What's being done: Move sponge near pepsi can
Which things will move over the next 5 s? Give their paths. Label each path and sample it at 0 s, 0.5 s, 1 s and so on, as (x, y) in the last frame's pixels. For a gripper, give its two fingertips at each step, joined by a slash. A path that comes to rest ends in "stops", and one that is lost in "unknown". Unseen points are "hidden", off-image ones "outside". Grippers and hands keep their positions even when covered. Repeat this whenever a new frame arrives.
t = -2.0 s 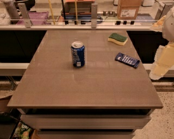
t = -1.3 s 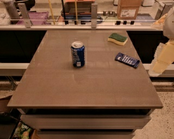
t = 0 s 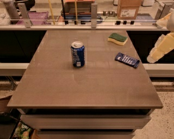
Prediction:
robot gripper: (150, 60)/(157, 23) (149, 57)/(160, 23) (147, 54)/(160, 23) (144, 52)/(160, 24) (141, 50)/(159, 24) (141, 47)/(157, 23) (140, 45)/(156, 21) (138, 44)/(151, 22) (135, 45)/(148, 24) (132, 45)/(145, 26) (129, 44)/(141, 26)

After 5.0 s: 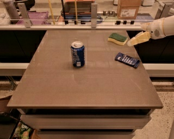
robot gripper: (129, 44)/(141, 26) (126, 43)/(138, 26) (124, 43)/(135, 26) (121, 42)/(133, 27) (119, 43)/(131, 28) (119, 43)/(131, 29) (119, 44)/(132, 30) (117, 46)/(130, 31) (116, 47)/(127, 33) (115, 47)/(123, 35) (115, 47)/(121, 37)

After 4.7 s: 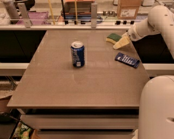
green and yellow sponge: (116, 39) (114, 40) (113, 41) (113, 41) (113, 40) (114, 39) (114, 39) (113, 41) (112, 45) (109, 50) (107, 55)
robot gripper: (115, 47)/(122, 36) (115, 47)/(121, 37) (115, 47)/(120, 38) (115, 47)/(119, 39) (116, 46)/(119, 38) (118, 45)/(120, 37) (118, 45)/(121, 37) (118, 47)/(120, 38) (117, 51)/(119, 42) (114, 57)/(117, 47) (112, 62)/(114, 51)

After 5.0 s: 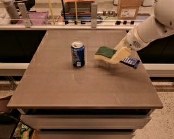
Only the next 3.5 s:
green and yellow sponge: (107, 55) (104, 58) (100, 62) (98, 65) (95, 68) (95, 68) (95, 67) (94, 66)
robot gripper: (112, 62)/(114, 51) (109, 66)/(111, 54) (107, 69)/(107, 57) (104, 72)/(104, 60) (102, 75)/(102, 63) (102, 76)/(101, 63) (101, 75)/(101, 62) (100, 74)/(100, 61)

